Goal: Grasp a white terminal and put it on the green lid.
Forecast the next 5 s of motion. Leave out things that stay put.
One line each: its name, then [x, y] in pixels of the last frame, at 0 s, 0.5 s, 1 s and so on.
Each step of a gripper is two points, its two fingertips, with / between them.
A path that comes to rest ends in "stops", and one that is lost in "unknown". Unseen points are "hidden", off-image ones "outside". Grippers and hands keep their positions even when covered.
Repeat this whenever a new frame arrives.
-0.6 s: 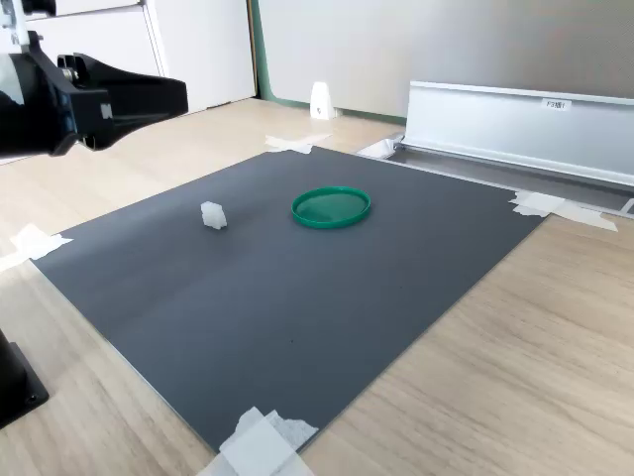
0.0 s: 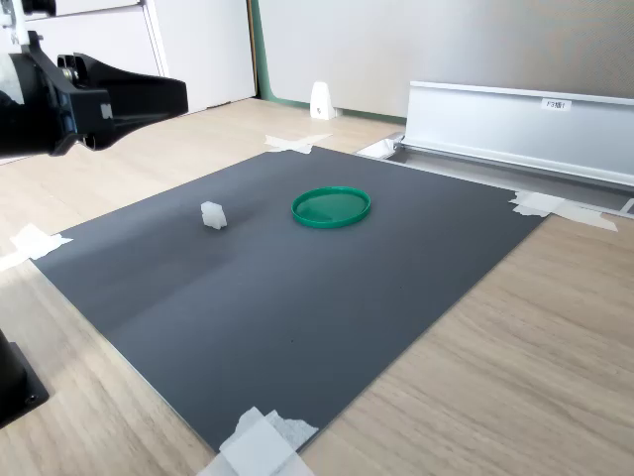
black gripper: [182, 96]/[187, 98] [181, 102]/[186, 104] [181, 109]/[186, 111] [161, 78]/[166, 80] [174, 118]/[183, 118] [173, 133]/[197, 135] [153, 142]/[198, 151] [159, 171]/[208, 179] [182, 189]/[225, 199] [190, 199]/[231, 211] [193, 212]/[234, 224]

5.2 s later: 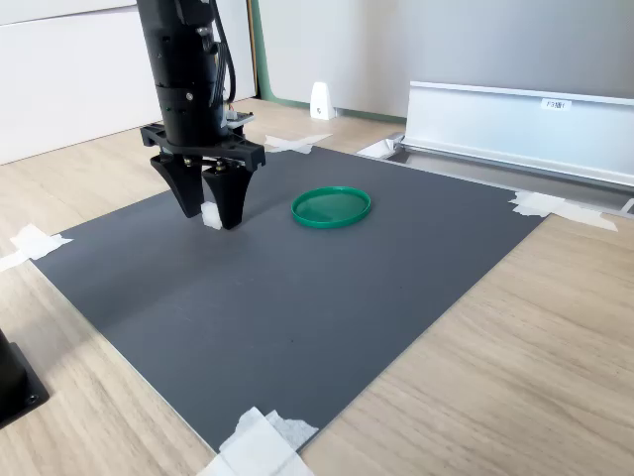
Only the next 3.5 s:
white terminal: [214, 215] [212, 209] [270, 196] [317, 186] [321, 191] [325, 196] stops
black gripper: [194, 214]/[233, 226] [198, 209]/[225, 216] [256, 197]/[283, 204] [303, 187]/[331, 194] [306, 190]/[340, 199] [309, 192]/[349, 203] outside outside

